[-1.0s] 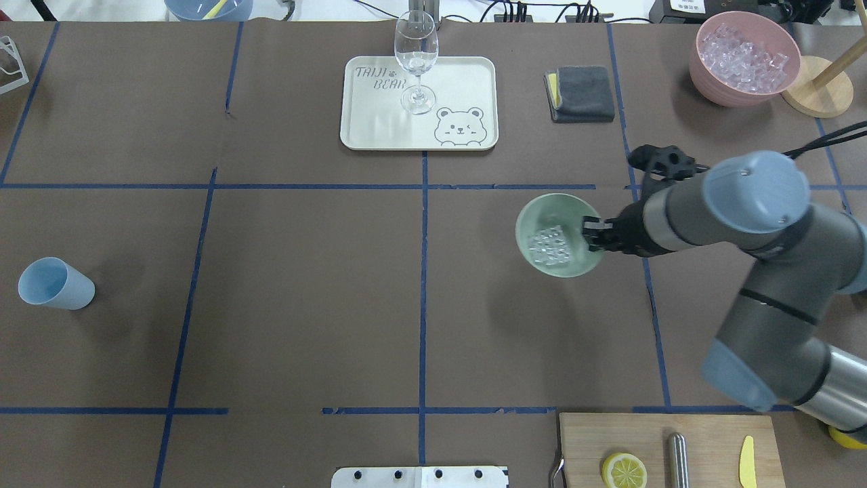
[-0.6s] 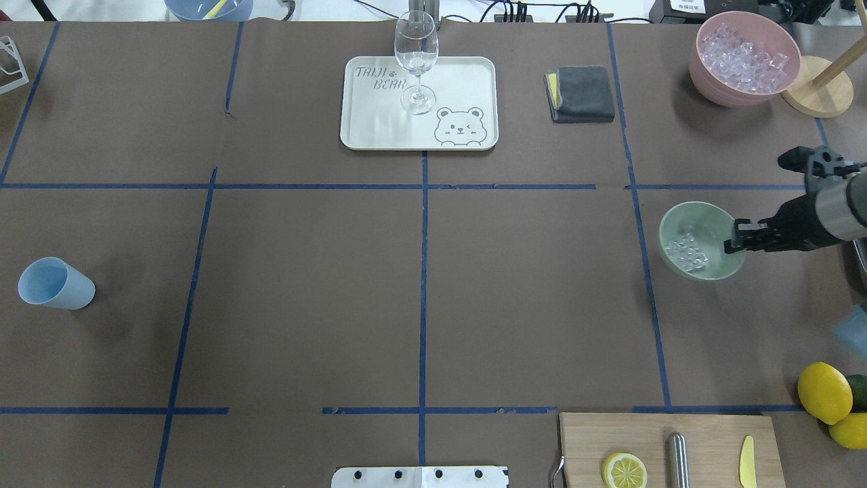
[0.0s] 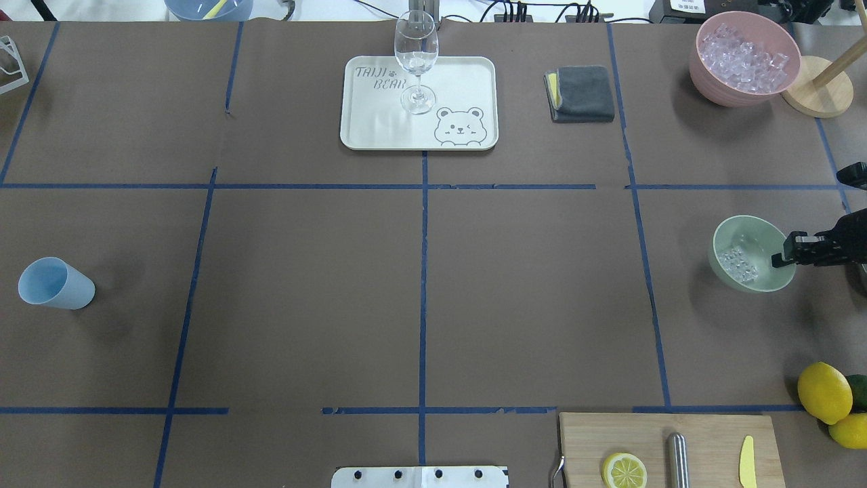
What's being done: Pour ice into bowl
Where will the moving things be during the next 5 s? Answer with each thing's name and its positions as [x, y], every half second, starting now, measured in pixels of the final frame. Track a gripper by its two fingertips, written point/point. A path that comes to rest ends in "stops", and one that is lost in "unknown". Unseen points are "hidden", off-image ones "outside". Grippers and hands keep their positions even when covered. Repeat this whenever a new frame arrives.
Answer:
robot's right gripper: [773, 261]/[775, 261] [776, 263]/[780, 264] [770, 259]/[783, 261] [807, 221]/[843, 231] outside outside outside outside outside outside outside

